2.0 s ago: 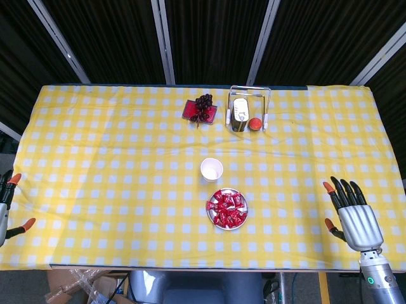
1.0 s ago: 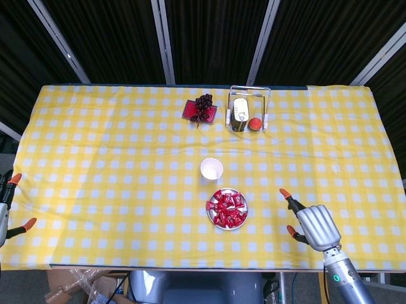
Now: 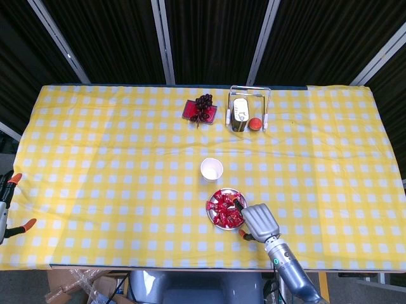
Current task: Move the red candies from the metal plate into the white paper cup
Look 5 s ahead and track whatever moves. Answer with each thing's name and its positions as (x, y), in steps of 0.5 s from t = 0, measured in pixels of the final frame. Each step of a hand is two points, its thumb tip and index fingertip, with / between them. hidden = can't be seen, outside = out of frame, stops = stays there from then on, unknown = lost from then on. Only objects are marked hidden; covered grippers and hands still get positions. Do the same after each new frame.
red wrapped candy: (227, 199) (227, 199) (226, 199) (226, 202) (226, 204) (226, 203) (225, 204) (225, 203) (219, 194) (213, 175) (213, 169)
red wrapped candy: (222, 208) (222, 208) (221, 208) (219, 209) (218, 211) (216, 212) stops
right robot hand: (240, 231)/(230, 197) (233, 226)/(225, 192) (230, 223)/(222, 193) (229, 218)/(223, 197) (229, 212)/(224, 198) (228, 209)/(223, 199) (228, 205)/(226, 206) (227, 203)/(224, 205) (222, 193)/(218, 195) (218, 176)/(213, 176) (217, 169)/(212, 171)

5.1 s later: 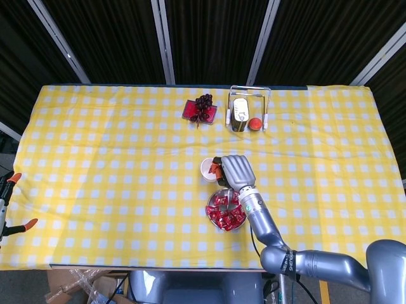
red wrapped candy: (240, 216) (240, 216) hidden hidden (240, 216) (240, 216) (241, 215) (241, 215) (239, 214) (233, 208) (222, 188)
right robot hand: (217, 168)/(213, 170) (211, 170)/(207, 173) (206, 171)/(200, 161) (210, 181)/(202, 161) (228, 209)/(219, 188) (242, 224)/(235, 205) (244, 220)/(239, 205) (243, 218)/(240, 208) (240, 217)/(237, 211) (232, 211)/(229, 204) (221, 191)/(218, 184)

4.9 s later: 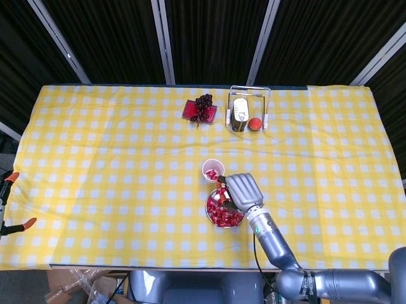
red wrapped candy: (223, 193) (218, 172) (211, 169) stops
red wrapped candy: (221, 220) (221, 220) (221, 220) (221, 220) (221, 220) (221, 220) (220, 219) (221, 221) (220, 218) (217, 206) (212, 187)
red wrapped candy: (227, 217) (227, 217) (227, 217) (227, 217) (227, 217) (227, 217) (226, 215) (226, 215) (224, 211) (220, 198) (214, 179)
right robot hand: (222, 194)/(219, 188) (218, 176)/(215, 170) (215, 175)/(209, 156) (218, 186)/(209, 158) (235, 223)/(227, 195) (228, 225)/(220, 202) (227, 221)/(221, 200) (227, 218)/(224, 208) (226, 214)/(224, 206) (222, 203)/(221, 194) (216, 185)/(215, 176)

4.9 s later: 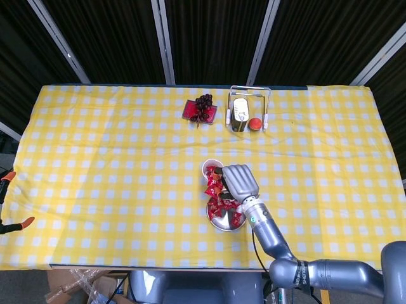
red wrapped candy: (212, 190) (211, 174) stops
red wrapped candy: (214, 182) (214, 167) (215, 169) stops
right robot hand: (216, 189)/(215, 179) (215, 172)/(214, 163) (216, 174)/(214, 165) (215, 173)/(210, 161) (217, 183)/(210, 168) (229, 215)/(221, 196) (226, 228)/(218, 206) (222, 223)/(215, 198) (222, 220)/(216, 201) (220, 224)/(214, 204) (219, 225)/(213, 205)

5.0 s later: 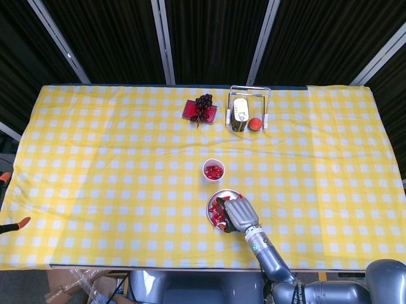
red wrapped candy: (218, 217) (217, 216) (217, 214) (217, 209) (216, 195) (215, 175) (219, 167) stops
right robot hand: (219, 225)/(213, 205) (219, 221)/(214, 209) (218, 218)/(216, 210) (218, 213)/(216, 204) (217, 200)/(214, 191) (215, 180)/(214, 171) (220, 173)/(216, 161) (222, 182)/(217, 161) (228, 212)/(222, 193) (224, 223)/(218, 207) (223, 220)/(218, 207)

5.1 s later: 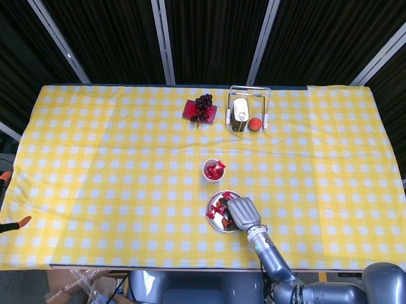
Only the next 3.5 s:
red wrapped candy: (211, 213) (218, 222) stops
right robot hand: (223, 219)/(218, 207) (223, 217)/(221, 214) (222, 215)/(221, 212) (221, 207)/(220, 204) (218, 192)/(218, 189) (217, 179)/(217, 176) (215, 179)/(213, 170) (213, 183)/(210, 169)

